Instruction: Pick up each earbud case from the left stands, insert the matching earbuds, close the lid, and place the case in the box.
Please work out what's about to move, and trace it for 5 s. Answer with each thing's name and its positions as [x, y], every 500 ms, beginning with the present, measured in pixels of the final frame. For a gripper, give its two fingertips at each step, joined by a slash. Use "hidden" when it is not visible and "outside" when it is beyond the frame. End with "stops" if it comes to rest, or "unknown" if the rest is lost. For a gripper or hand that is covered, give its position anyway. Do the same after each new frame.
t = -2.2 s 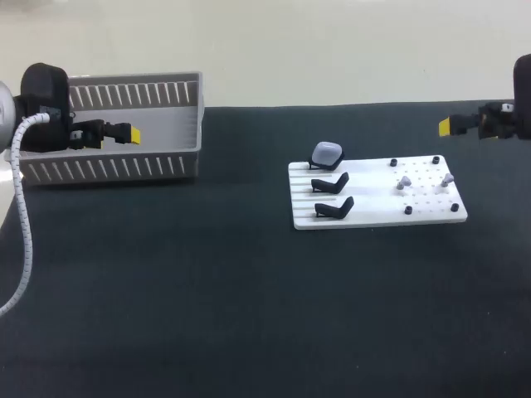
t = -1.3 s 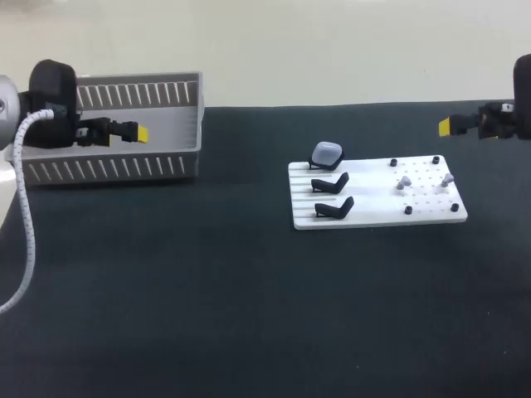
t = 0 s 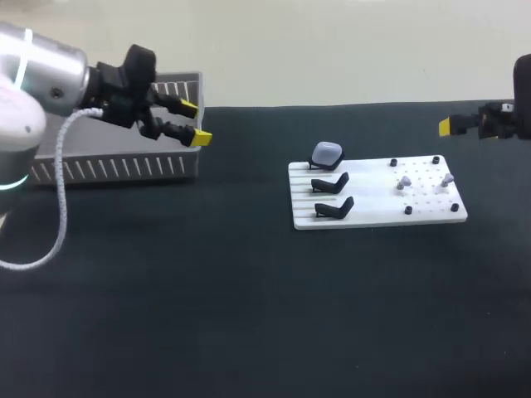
robot's left gripper: [194, 116]/[206, 142] [217, 114]/[225, 141] [221, 113]/[227, 142] [256, 118]/[257, 150] [276, 128]/[275, 157] [288, 140]/[289, 163] [301, 147]/[302, 167] [305, 148]/[306, 165] [312, 151]/[312, 165] [315, 150]/[315, 164] [317, 152]/[317, 165]

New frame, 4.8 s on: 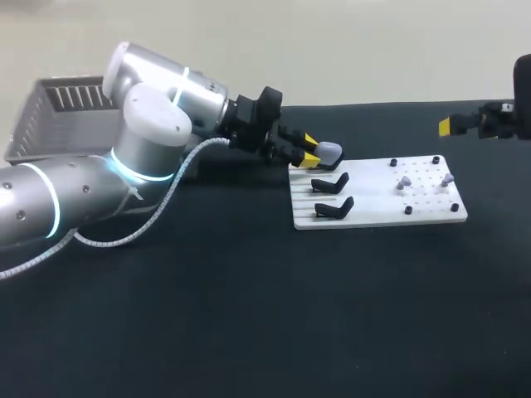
lavender earbud case: [327, 154] [327, 154] [327, 154] [328, 153] [328, 148] [328, 142] [332, 140] [339, 142] [338, 147] stops
robot's left gripper: [316, 151]/[316, 164] [318, 153]/[318, 166] [321, 154]/[321, 167] [322, 155]/[322, 165] [323, 153]/[323, 163] [324, 147]/[324, 157] [328, 133]/[327, 143] [335, 141]/[334, 152] [332, 147]/[333, 159] stops

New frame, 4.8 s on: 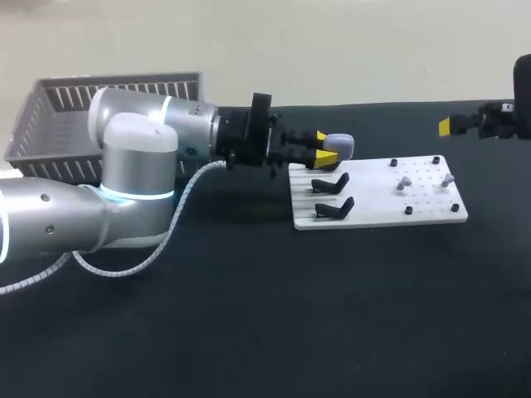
robot's right gripper: [443, 132]/[480, 135] [417, 156]/[454, 145] [380, 170]/[420, 158] [356, 162]/[401, 151] [348, 158]/[395, 148] [342, 157]/[390, 146] [342, 155]/[390, 146] [346, 155]/[393, 147] [347, 147]/[395, 139] [365, 126]/[416, 115] [414, 163]/[465, 147]

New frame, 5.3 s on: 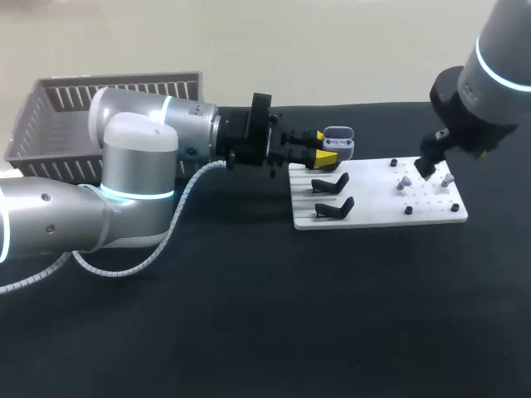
lavender earbud: [448, 179] [448, 179] [448, 179] [448, 179] [448, 179] [450, 180] [451, 179] [447, 170] [416, 164] [398, 161] [385, 156]
robot's right gripper: [427, 176]/[475, 157] [441, 183]/[461, 173] [442, 187]/[463, 176] [441, 184]/[461, 174] [441, 186]/[459, 176] [446, 183]/[458, 177] [447, 182]/[455, 178] [443, 172]/[452, 170] [412, 168]/[423, 167] [392, 164]/[404, 163] [384, 165]/[396, 166]

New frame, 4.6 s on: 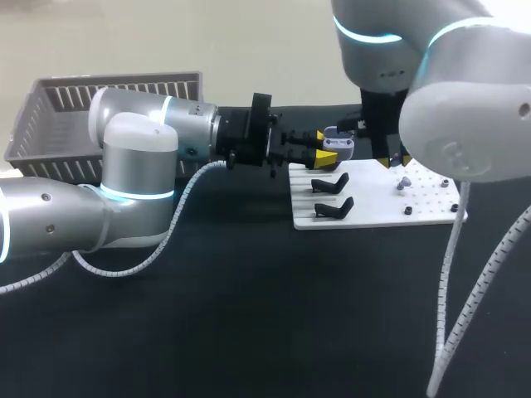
lavender earbud: [396, 161] [383, 154] [370, 148] [358, 141] [351, 133] [352, 129] [351, 129] [351, 134] [350, 136] stops
robot's right gripper: [392, 164]/[404, 162] [381, 164]/[392, 166] [368, 151]/[378, 153] [360, 145]/[371, 146] [353, 134]/[361, 137] [358, 128]/[365, 132] [354, 129]/[361, 133] [354, 136]/[361, 141] stops

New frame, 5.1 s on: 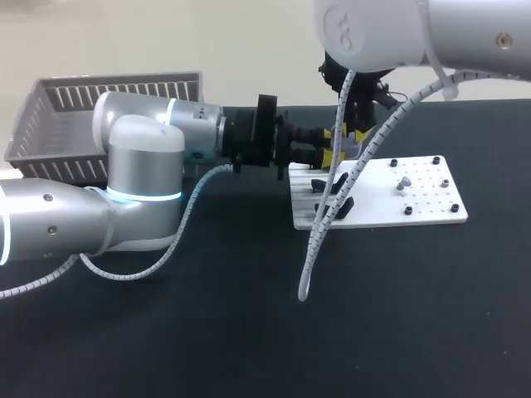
lavender earbud: [405, 182] [405, 182] [405, 182] [405, 182] [405, 182] [405, 182] [405, 182] [405, 182] [405, 182] [405, 182] [411, 164]
robot's right gripper: [353, 138]/[361, 143] [344, 132]/[369, 146] [362, 137]/[407, 151] [393, 132]/[450, 148] [401, 148]/[452, 166] [405, 168]/[440, 182] [400, 177]/[427, 188] [400, 180]/[420, 189] [399, 182]/[416, 189] [403, 184]/[411, 188] [406, 169]/[415, 173]

